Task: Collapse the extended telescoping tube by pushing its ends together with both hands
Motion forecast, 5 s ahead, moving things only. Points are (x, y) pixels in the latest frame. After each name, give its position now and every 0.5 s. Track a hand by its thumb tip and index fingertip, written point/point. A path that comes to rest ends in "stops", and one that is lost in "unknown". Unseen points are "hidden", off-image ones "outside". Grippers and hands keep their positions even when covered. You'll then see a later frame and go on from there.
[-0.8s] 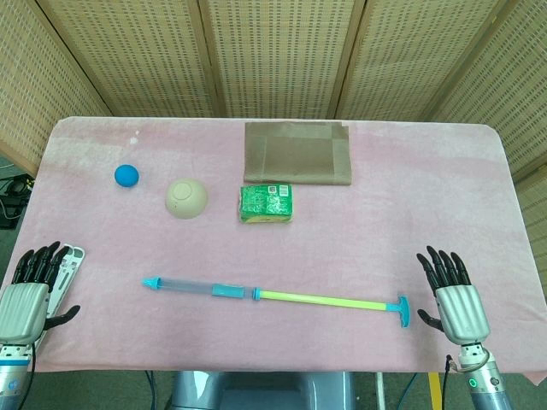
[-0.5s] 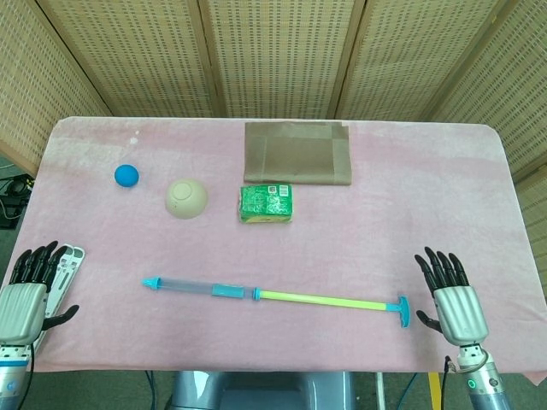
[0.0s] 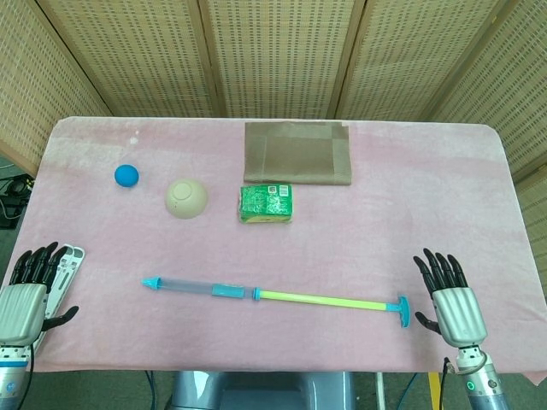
blue and green telescoping tube: (275, 296) (275, 296) (275, 296) (276, 295) (276, 295) (273, 294) (259, 292) (260, 261) (261, 243) stops
left robot hand: (77, 307)/(66, 248) (76, 307)/(63, 247) (78, 307)/(66, 247) (80, 308)/(68, 247) (81, 308)/(70, 248) (82, 309)/(71, 249) (84, 308)/(75, 248) (91, 301)/(82, 240) (101, 289)/(99, 251) (113, 275)/(112, 249) (128, 274)/(129, 250)
right robot hand: (416, 313)/(415, 257) (409, 313)/(406, 281) (385, 311)/(384, 293) (382, 310)/(381, 296) (387, 309)/(386, 297) (387, 306)/(386, 297) (376, 284)/(374, 274) (376, 246)/(374, 234) (374, 233)/(373, 222) stops

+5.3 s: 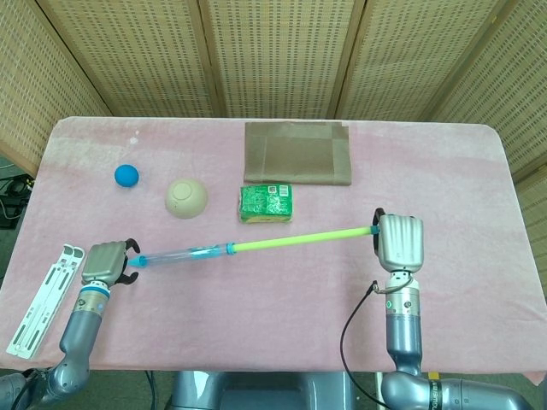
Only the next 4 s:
blue and green telescoping tube: (262, 244) (267, 245) (269, 247) (267, 245) (262, 247) (255, 253) (251, 257) (256, 265) (271, 283)
left robot hand: (137, 273)/(138, 251) (144, 272)/(145, 251) (147, 266)/(150, 255) (149, 263)/(153, 250) (158, 258)/(162, 245) (170, 258)/(175, 243) (174, 261)/(179, 246) (167, 268)/(170, 242) (145, 281)/(147, 228)
right robot hand: (375, 235)/(374, 224) (379, 237)/(378, 225) (379, 239)/(379, 228) (374, 239)/(373, 228) (357, 247)/(356, 236) (335, 260)/(333, 249) (324, 265)/(322, 254) (337, 271)/(335, 249) (375, 284)/(372, 233)

